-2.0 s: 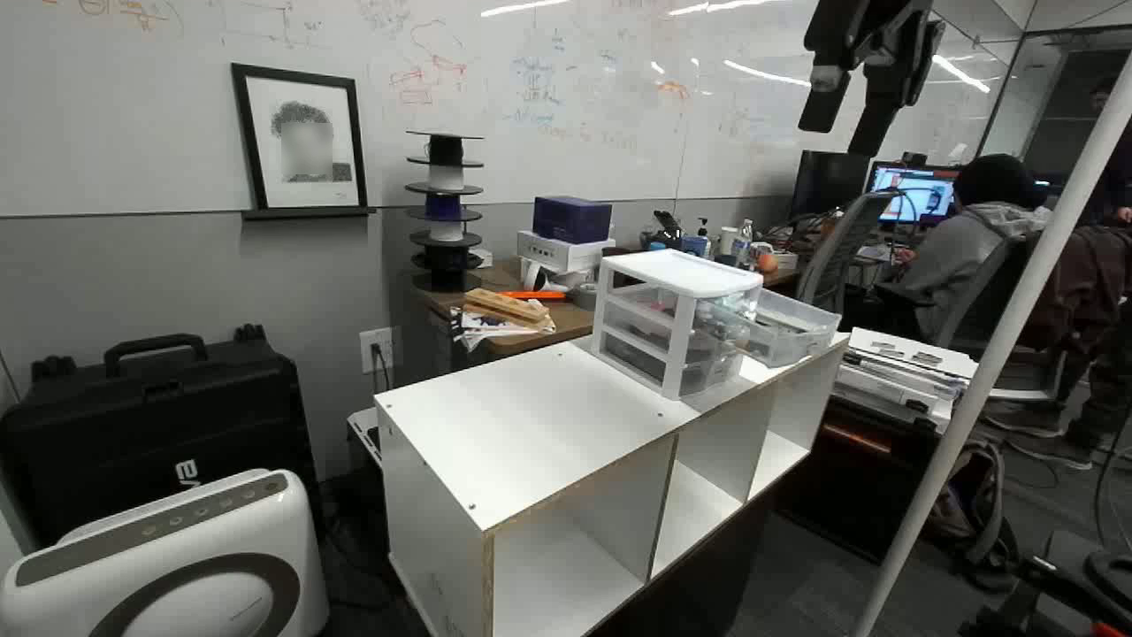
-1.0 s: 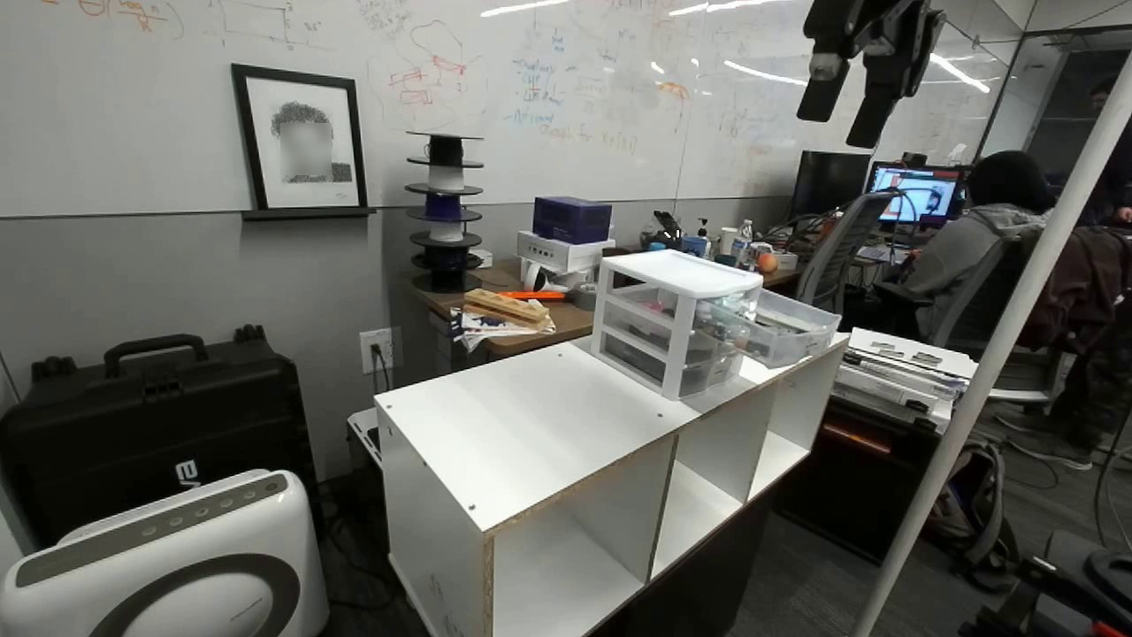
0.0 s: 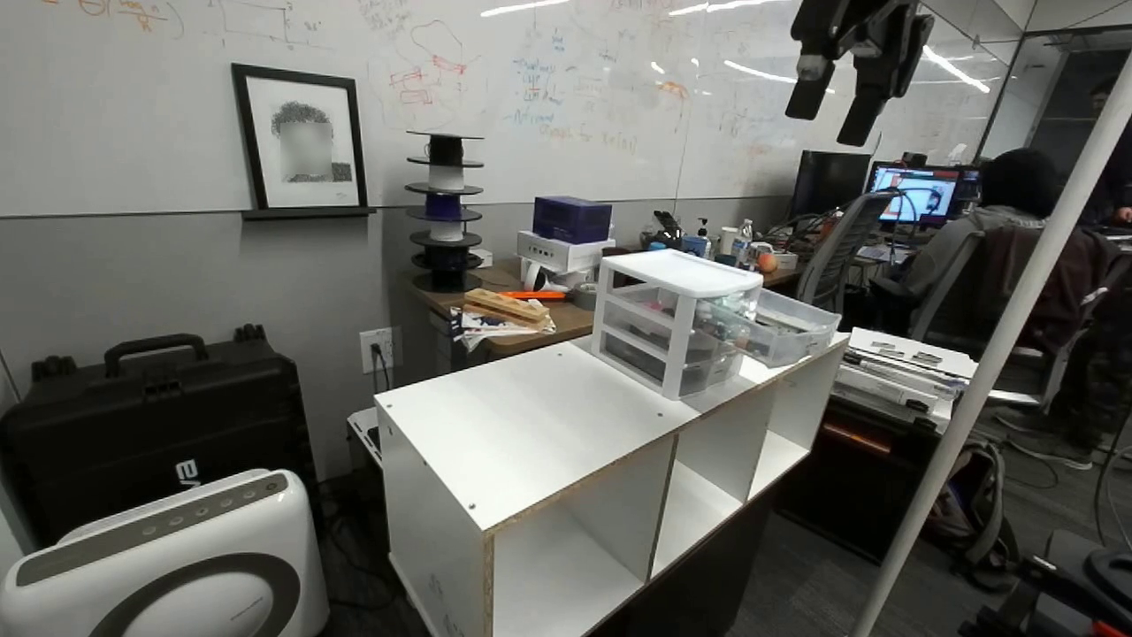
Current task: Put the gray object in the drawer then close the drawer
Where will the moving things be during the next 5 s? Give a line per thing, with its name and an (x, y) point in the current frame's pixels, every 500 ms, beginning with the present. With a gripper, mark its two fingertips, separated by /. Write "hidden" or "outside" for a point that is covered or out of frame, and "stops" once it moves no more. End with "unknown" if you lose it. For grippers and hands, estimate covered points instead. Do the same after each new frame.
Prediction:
gripper: (847, 143)/(801, 121) (816, 107)/(765, 81) (762, 125)/(714, 107) (745, 178)/(699, 164) (755, 221)/(711, 207) (755, 271)/(712, 259) (741, 306)/(699, 295) (734, 313)/(692, 303) (741, 330)/(699, 322) (731, 336)/(709, 331) (718, 331)/(709, 329)

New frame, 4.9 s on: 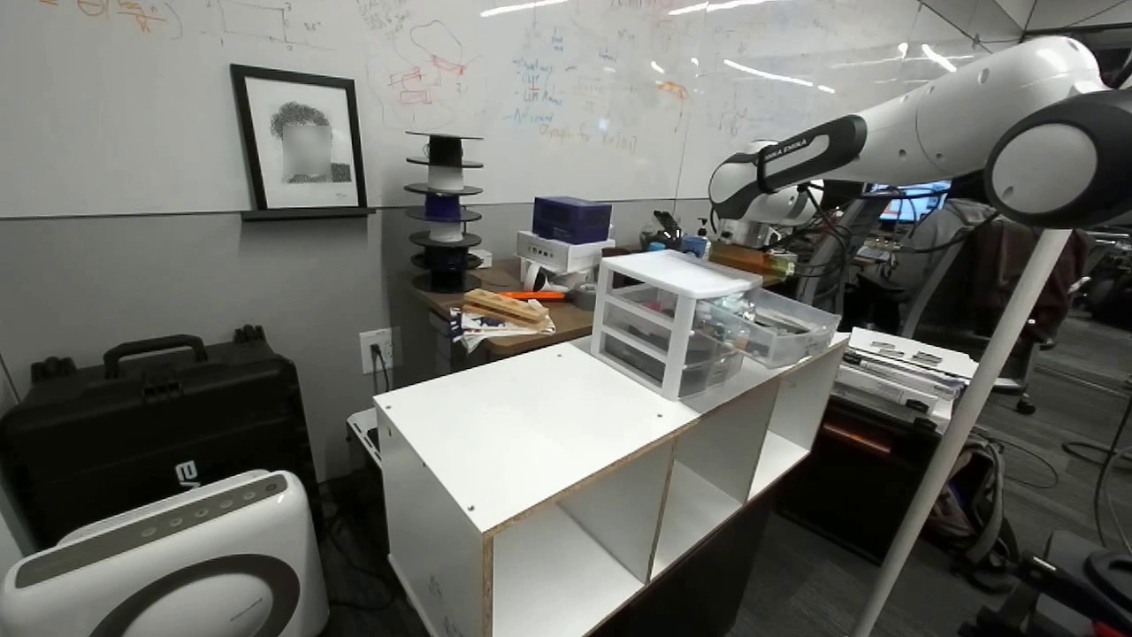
small gray object: hidden hidden hidden (672, 159) (683, 214) (731, 231) (776, 261) (787, 297) (787, 311) (777, 320) (773, 325)
gripper: (719, 331)/(710, 329) (712, 299)/(703, 297) (722, 200)/(713, 199) (679, 159)/(669, 157) (687, 212)/(679, 211) (733, 226)/(727, 226) (775, 264)/(769, 266) (793, 292)/(788, 294) (790, 303)/(785, 305) (780, 302)/(766, 312) (754, 259)/(733, 271)

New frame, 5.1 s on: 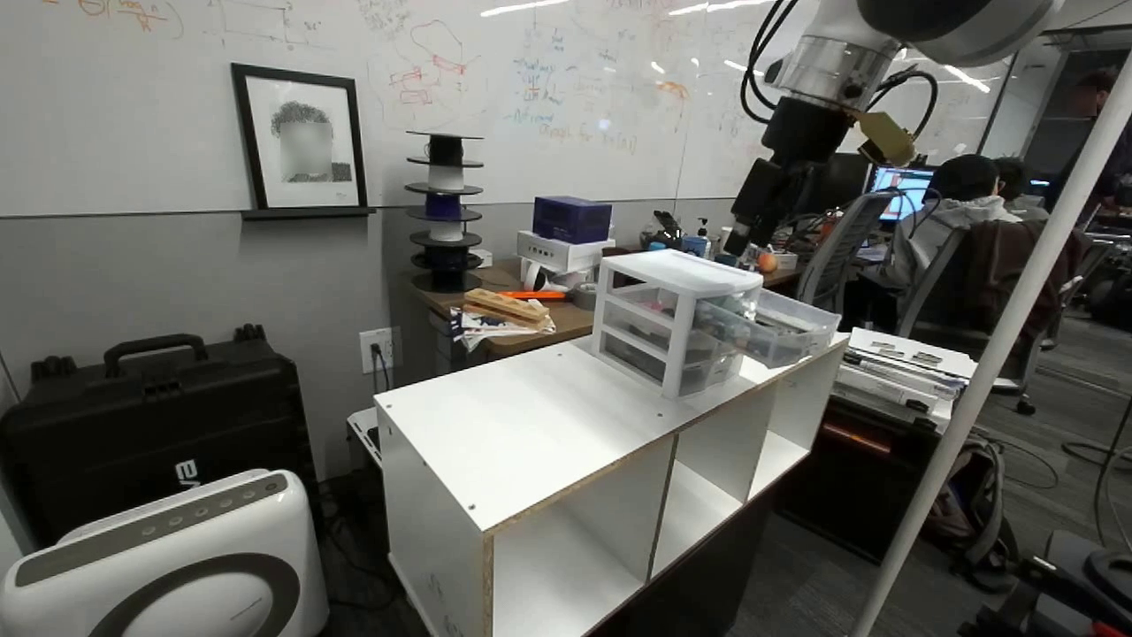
small gray object: (773, 326) (773, 326) (773, 326) (773, 326) (773, 326) (773, 326) (771, 325) (761, 322) (746, 317) (721, 310) (701, 304)
clear plastic drawer: (768, 324) (768, 324) (768, 324) (768, 324) (768, 324) (768, 324) (765, 323) (754, 322) (739, 315) (714, 307) (692, 300)
gripper: (756, 246)/(733, 256) (798, 217)/(771, 220) (873, 231)/(847, 234) (921, 277)/(905, 291) (917, 322)/(911, 345) (886, 353)/(880, 373) (859, 362)/(857, 367) (819, 356)/(819, 356) (805, 351)/(805, 351) (782, 332)/(781, 332) (760, 322)/(759, 323)

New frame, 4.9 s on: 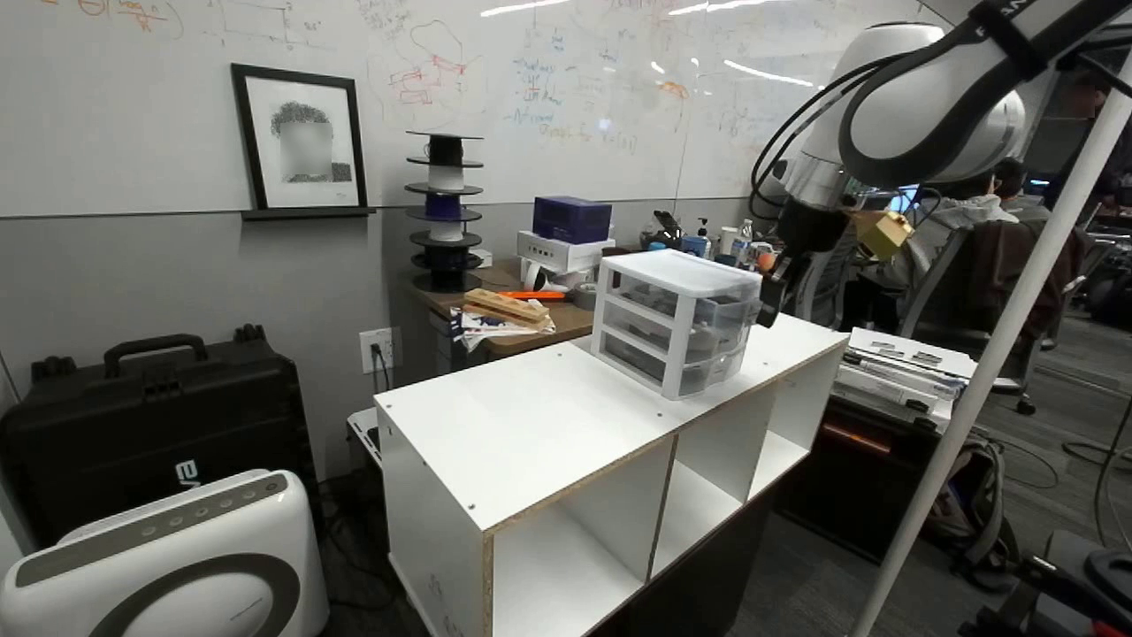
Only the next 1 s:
gripper: (763, 325)/(763, 325) (741, 314)/(741, 314) (756, 297)/(751, 302)

